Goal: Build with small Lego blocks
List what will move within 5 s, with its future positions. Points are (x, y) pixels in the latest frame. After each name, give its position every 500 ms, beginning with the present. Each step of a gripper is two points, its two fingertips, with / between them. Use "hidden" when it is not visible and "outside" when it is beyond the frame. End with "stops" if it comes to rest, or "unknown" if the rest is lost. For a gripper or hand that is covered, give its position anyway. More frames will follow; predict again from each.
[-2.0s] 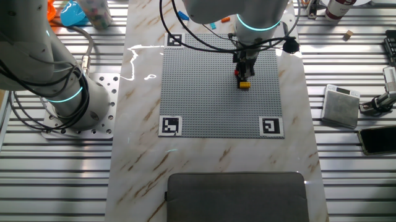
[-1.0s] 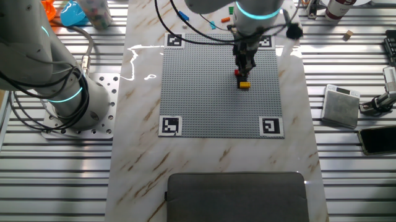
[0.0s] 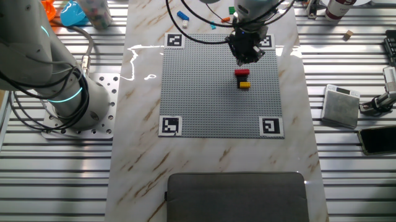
gripper: (240, 63)/(240, 63) (241, 63)/(241, 63) (241, 64)/(241, 64) (241, 68)/(241, 68) (242, 69)/(242, 69) (242, 69)/(242, 69) (242, 69)/(242, 69) (242, 70)/(242, 70) (242, 67)/(242, 67) (245, 63)/(245, 63) (248, 62)/(248, 62)

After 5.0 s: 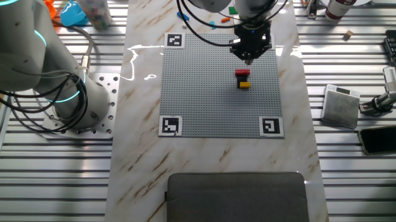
gripper: (248, 62)/(248, 62) (248, 59)/(248, 59) (250, 58)/(250, 58) (249, 59)/(249, 59) (249, 59)/(249, 59) (249, 59)/(249, 59) (249, 59)/(249, 59) (249, 59)/(249, 59) (249, 59)/(249, 59) (252, 52)/(252, 52) (257, 33)/(257, 33)

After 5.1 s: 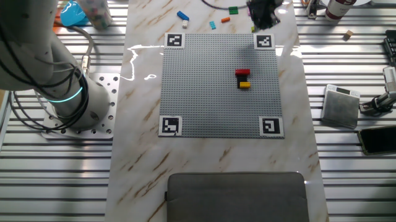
gripper: (257, 33)/(257, 33) (255, 19)/(255, 19) (255, 18)/(255, 18) (255, 18)/(255, 18) (255, 16)/(255, 16) (249, 9)/(253, 12) (242, 13)/(243, 14) (231, 16)/(231, 16) (229, 16)/(230, 17) (224, 17)/(228, 20) (223, 17)/(227, 21)

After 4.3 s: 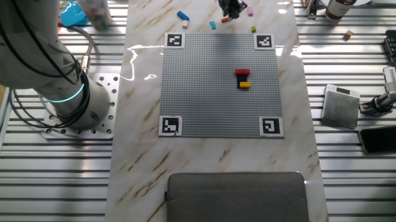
orange Lego brick: (225, 20) (225, 20) (225, 20) (225, 20) (225, 20) (225, 20) (225, 20) (230, 19) (242, 21) (252, 25) (252, 25)
gripper: (225, 16)/(229, 20) (223, 17)/(227, 21) (223, 17)/(226, 21) (223, 17)/(227, 20) (224, 16)/(227, 20) (224, 16)/(227, 20) (224, 17)/(227, 21) (228, 18)/(229, 19) (244, 19)/(245, 20) (252, 25)/(254, 26) (252, 25)/(254, 26)

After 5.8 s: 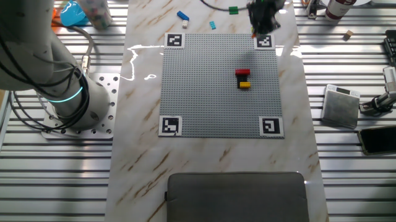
orange Lego brick: (255, 35) (252, 53) (251, 55) (252, 58) (252, 65) (249, 71) (247, 76) (247, 78) (247, 78) stops
gripper: (256, 36)/(257, 37) (252, 53)/(253, 54) (251, 54)/(253, 55) (252, 54)/(253, 56) (253, 71)/(254, 72) (251, 73)/(252, 75) (248, 75)/(249, 76) (249, 76)/(249, 78) (249, 76)/(249, 78) (247, 76)/(247, 78) (244, 76)/(245, 78)

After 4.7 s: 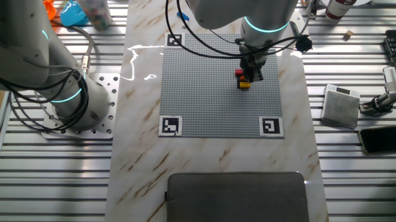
gripper: (246, 77)/(246, 78) (244, 77)/(245, 78) (245, 78)/(245, 79) (244, 78)/(245, 79) (244, 76)/(246, 81) (244, 77)/(246, 82) (246, 78)/(248, 83) (248, 73)/(249, 75) (250, 68)/(250, 68) (251, 63)/(251, 63) (251, 63)/(251, 63)

